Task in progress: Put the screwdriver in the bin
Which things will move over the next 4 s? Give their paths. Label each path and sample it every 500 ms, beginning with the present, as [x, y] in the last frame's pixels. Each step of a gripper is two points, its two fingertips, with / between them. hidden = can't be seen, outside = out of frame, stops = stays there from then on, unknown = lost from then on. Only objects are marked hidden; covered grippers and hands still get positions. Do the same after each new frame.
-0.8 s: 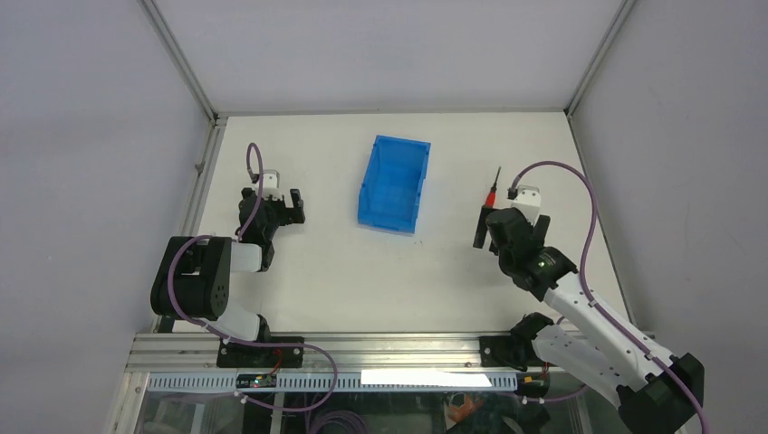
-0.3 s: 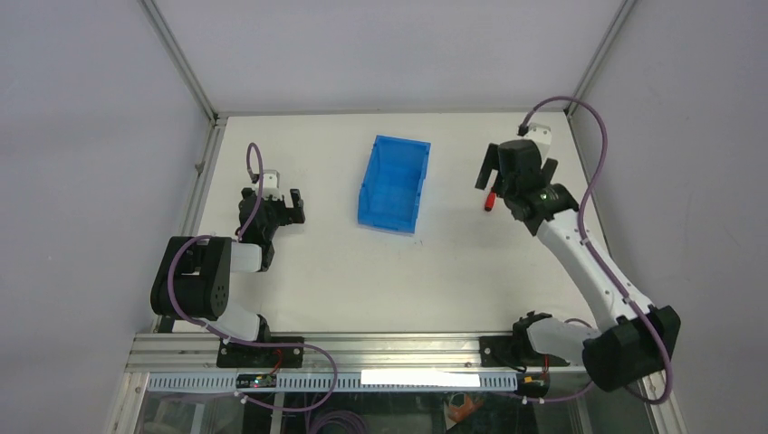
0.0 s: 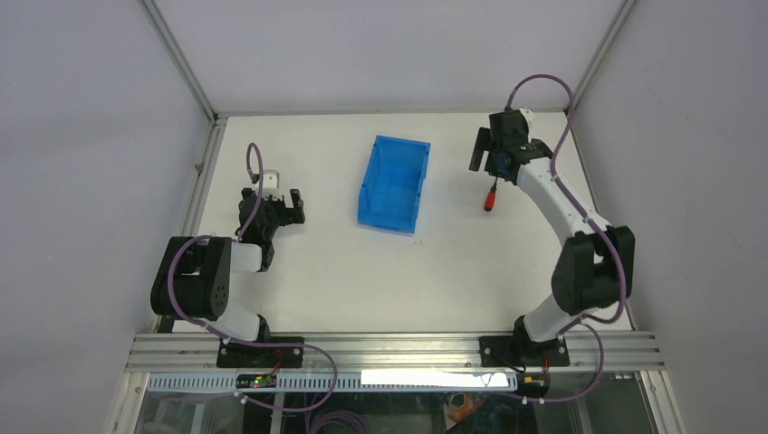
red-handled screwdriver: [493, 189] [493, 189] [495, 189] [476, 173] [425, 162] [391, 178] [391, 192] stops
robot's right gripper: [482, 166]/[516, 174] [479, 194]/[505, 199] [487, 202]/[493, 204] [494, 182]/[501, 183] [409, 167]/[417, 166] [391, 197]/[398, 195] [391, 210]/[397, 209] [381, 195]/[397, 191] [451, 146]/[490, 146]

